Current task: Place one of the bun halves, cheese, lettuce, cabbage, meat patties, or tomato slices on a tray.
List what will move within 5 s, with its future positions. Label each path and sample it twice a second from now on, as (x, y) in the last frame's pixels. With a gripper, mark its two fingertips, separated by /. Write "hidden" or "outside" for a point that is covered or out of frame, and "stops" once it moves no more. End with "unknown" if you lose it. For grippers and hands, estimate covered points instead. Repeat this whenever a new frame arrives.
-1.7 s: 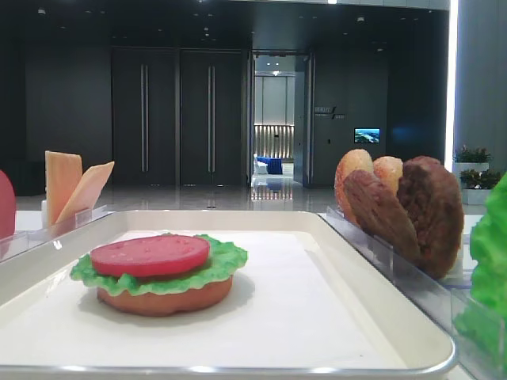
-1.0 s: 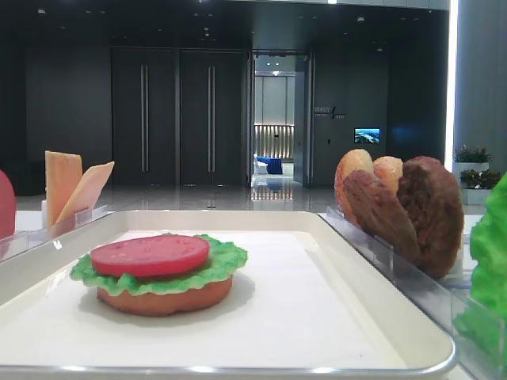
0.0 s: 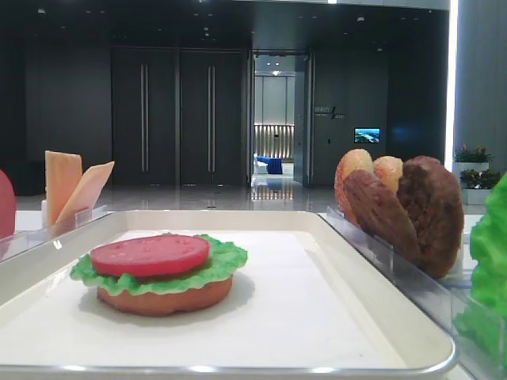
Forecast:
brown meat patty: (383, 220) (383, 220) (383, 220) (383, 220) (383, 220) (383, 220) (382, 205) (320, 161) (198, 111) (131, 119) (124, 162)
robot's right gripper: outside outside outside (357, 96)/(406, 99) (331, 173)/(380, 173) (332, 209)/(379, 206) (365, 208)/(381, 206) (298, 143)/(312, 143) (177, 106)/(192, 114) (120, 86)/(135, 98) (114, 125)/(128, 137)

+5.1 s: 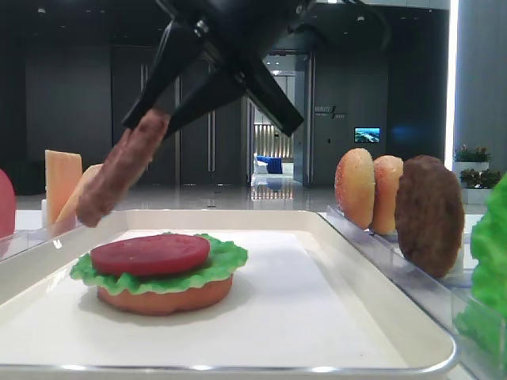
brown meat patty: (123, 168) (131, 176) (137, 193) (149, 206) (165, 226) (171, 238) stops
robot's right gripper: (117, 141)/(132, 153) (127, 155)/(141, 166) (139, 184)/(154, 194) (137, 182)/(153, 193) (136, 181)/(202, 222) (191, 164)/(254, 198) (284, 68)/(345, 86) outside outside stops

